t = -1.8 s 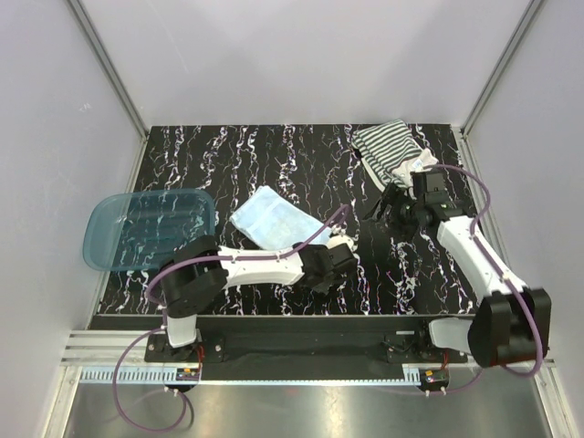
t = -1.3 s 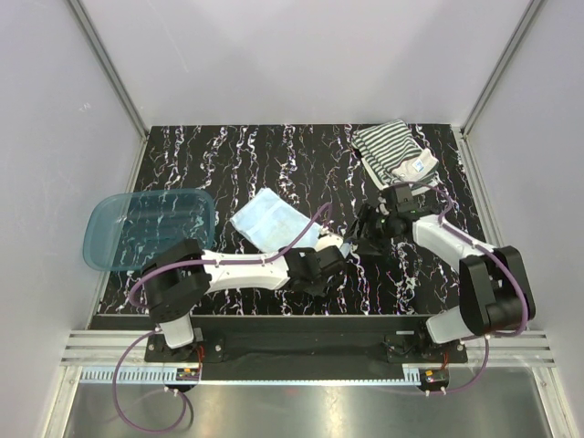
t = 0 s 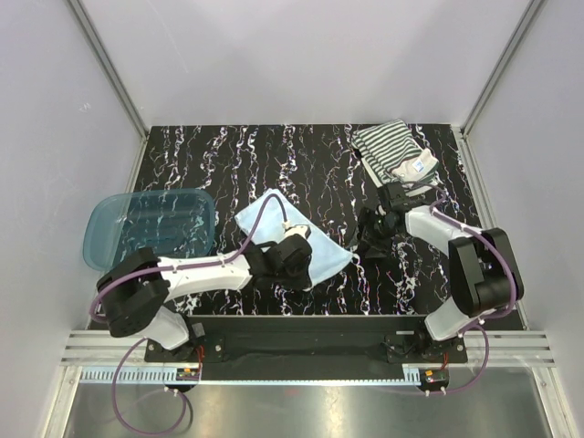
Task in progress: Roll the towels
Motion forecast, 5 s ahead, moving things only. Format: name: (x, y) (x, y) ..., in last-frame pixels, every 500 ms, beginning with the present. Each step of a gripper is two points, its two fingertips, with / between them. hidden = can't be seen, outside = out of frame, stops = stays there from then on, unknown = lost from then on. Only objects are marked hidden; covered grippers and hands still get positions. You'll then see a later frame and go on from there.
light blue towel: (292, 238) (291, 238) (287, 238) (284, 235) (281, 234) stops
robot's left gripper: (310, 284)/(310, 284) (301, 276)/(301, 276) (287, 280)/(287, 280) (286, 280)/(286, 280) (285, 277)/(285, 277) (283, 276)/(283, 276) (267, 279)/(271, 276) (257, 251)/(271, 250) (286, 264)/(299, 272) (288, 269)/(300, 277) (281, 269)/(293, 276)
robot's right gripper: (348, 246)/(366, 255) (355, 225)/(371, 232) (347, 236)/(358, 240) (320, 259)/(320, 259) (314, 259)/(314, 259) (309, 260)/(309, 260) (309, 256)/(309, 256) stops

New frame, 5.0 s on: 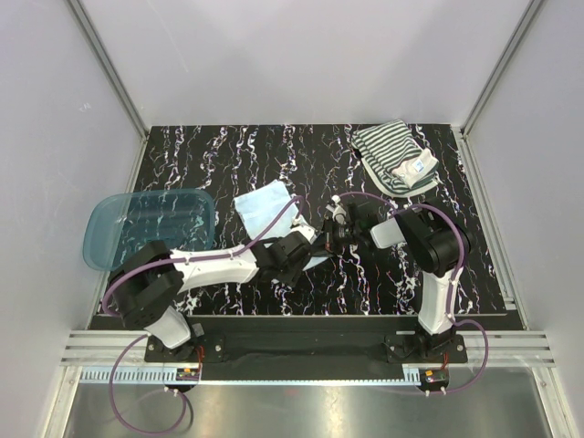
light blue towel: (279, 232) (279, 232) (282, 234) (293, 242) (310, 254) (307, 256) stops
robot's left gripper: (281, 269)/(293, 276) (281, 268)/(292, 274) (286, 268)/(288, 269) (304, 285)/(306, 285) (323, 284)/(324, 284) (325, 288)/(327, 287) (330, 288)/(331, 287) (328, 290)/(333, 288) (321, 292)/(333, 287) (312, 269)/(332, 274) (311, 280)/(329, 291)
robot's right gripper: (306, 254)/(306, 254) (306, 254)/(306, 254) (314, 245)/(317, 246) (341, 205)/(365, 212) (350, 240)/(370, 248) (346, 265)/(359, 272) (341, 271)/(354, 278) (342, 271)/(351, 276) (341, 272)/(346, 275) stops

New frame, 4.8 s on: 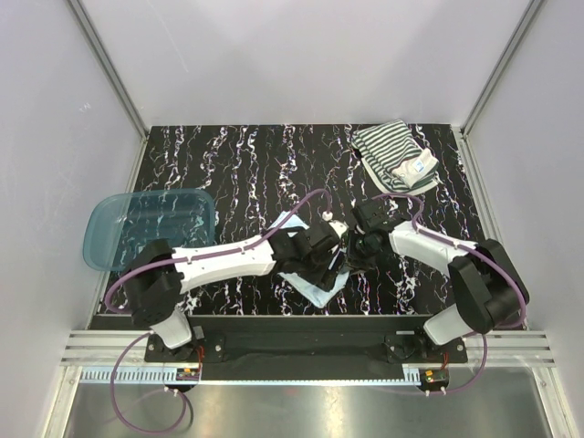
robot's left gripper: (313, 274)/(332, 286) (316, 292)/(327, 298) (311, 289)/(328, 300) (316, 289)/(332, 300) (326, 299)/(326, 300) (325, 304)/(325, 304) (328, 303)/(328, 303) (325, 304)/(325, 304) (322, 302)/(325, 302) (308, 283)/(331, 292) (327, 293)/(346, 313)
robot's right gripper: (343, 272)/(345, 273) (343, 273)/(345, 274) (343, 273)/(345, 274) (343, 274)/(345, 274) (343, 274)/(345, 274) (332, 259)/(355, 263) (336, 268)/(356, 274) (335, 278)/(350, 284) (338, 278)/(341, 280) (343, 276)/(346, 277) (345, 274)/(348, 275)

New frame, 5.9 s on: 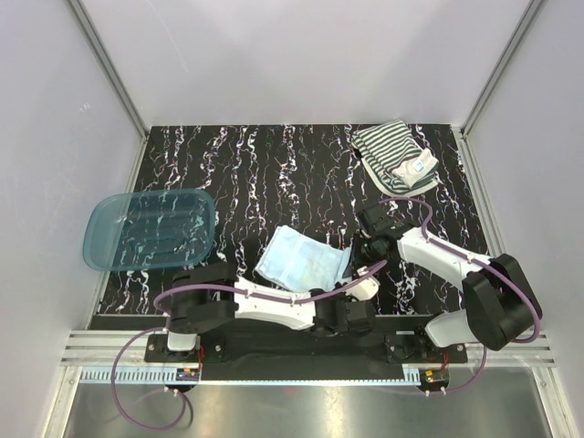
light blue towel: (305, 266) (301, 262) (296, 257) (293, 256) (291, 256) (291, 257) (298, 262) (301, 264) stops
robot's left gripper: (334, 303)/(335, 304) (323, 296)/(324, 297) (316, 293)/(317, 294) (309, 288)/(310, 287) (309, 290)/(310, 289) (303, 291)/(312, 287) (299, 282)/(317, 288) (320, 285)/(336, 297) (322, 292)/(331, 299) (326, 296)/(328, 297) (321, 292)/(323, 293)
robot's right gripper: (345, 277)/(348, 277) (339, 254)/(360, 259) (341, 246)/(361, 253) (328, 262)/(343, 271) (320, 264)/(327, 270) (320, 267)/(322, 268) (332, 270)/(334, 271) (336, 273)/(339, 273) (338, 273)/(341, 274) (333, 269)/(347, 273) (343, 239)/(363, 246)

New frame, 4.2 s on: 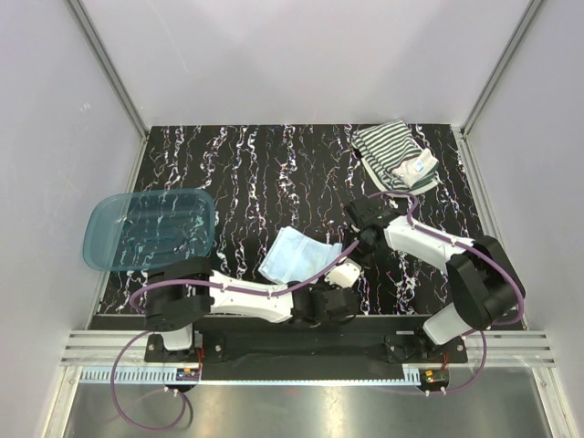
robot's left gripper: (326, 295)/(328, 296) (324, 296)/(326, 297) (323, 290)/(325, 290) (319, 287)/(321, 287) (314, 283)/(314, 283) (313, 281)/(314, 281) (308, 281)/(312, 280) (294, 276)/(308, 277) (308, 277)/(324, 286) (315, 285)/(330, 296) (317, 289)/(327, 296)
robot's right gripper: (338, 273)/(341, 274) (332, 261)/(352, 266) (340, 244)/(358, 251) (331, 259)/(346, 267) (326, 261)/(341, 270) (323, 261)/(334, 269) (322, 263)/(325, 265) (328, 263)/(331, 264) (330, 268)/(333, 269) stops

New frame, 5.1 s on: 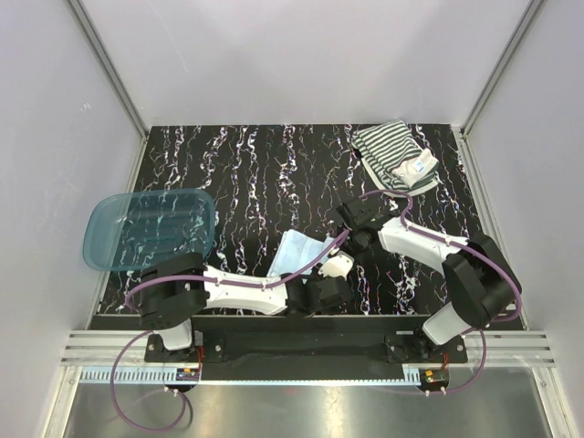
light blue towel: (305, 263) (306, 263) (308, 262) (307, 261) (306, 260) (306, 260) (308, 264) (316, 269) stops
robot's left gripper: (318, 289)/(326, 295) (320, 288)/(327, 292) (316, 287)/(321, 290) (310, 282)/(314, 283) (310, 282)/(313, 282) (309, 282)/(312, 282) (295, 277)/(307, 278) (291, 267)/(308, 274) (308, 278)/(326, 292) (324, 288)/(341, 304) (322, 293)/(338, 307)
robot's right gripper: (330, 269)/(333, 270) (331, 267)/(338, 269) (341, 243)/(365, 250) (330, 258)/(349, 266) (322, 260)/(337, 268) (321, 263)/(324, 265) (324, 267)/(326, 268) (334, 273)/(337, 274) stops

